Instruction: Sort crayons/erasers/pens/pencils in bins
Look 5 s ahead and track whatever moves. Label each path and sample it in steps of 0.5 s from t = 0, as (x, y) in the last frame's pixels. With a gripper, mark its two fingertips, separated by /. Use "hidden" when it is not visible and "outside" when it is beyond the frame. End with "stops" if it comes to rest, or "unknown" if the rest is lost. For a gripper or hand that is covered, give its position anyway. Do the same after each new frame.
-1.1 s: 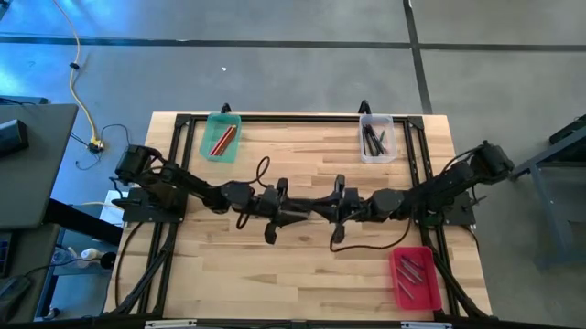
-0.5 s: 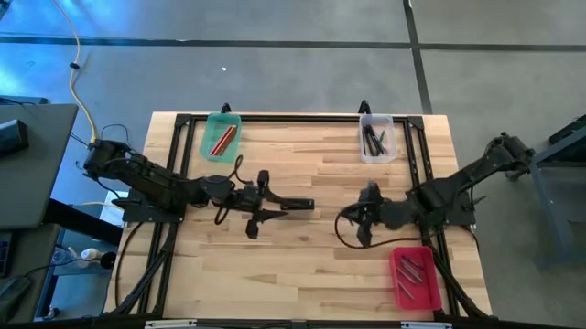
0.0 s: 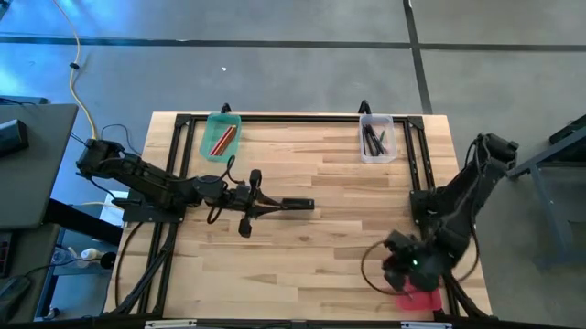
robot's left gripper: (282, 206)/(281, 209) (281, 207)/(281, 208) (281, 208)/(281, 209) (280, 208)/(280, 208) (275, 199)/(275, 200) (269, 198)/(269, 199) (267, 191)/(267, 192) (259, 187)/(259, 188) (247, 186)/(247, 187) (233, 185)/(233, 185) (226, 182)/(226, 183)
robot's right gripper: (381, 265)/(382, 264) (409, 276)/(410, 275) (408, 275)/(409, 274) (411, 281)/(415, 276) (390, 261)/(390, 261) (337, 241)/(337, 241) (320, 199)/(320, 199) (352, 183)/(352, 183) (366, 181)/(366, 181) stops

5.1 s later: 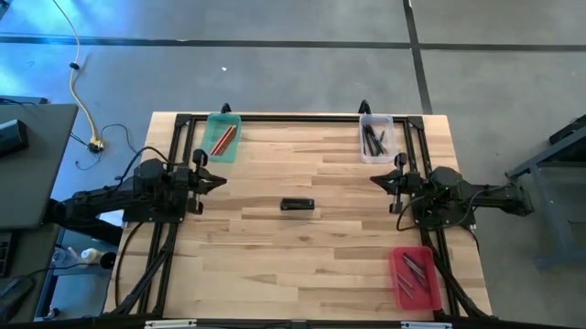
robot's right gripper: (370, 179)/(370, 179) (371, 167)/(371, 167) stops

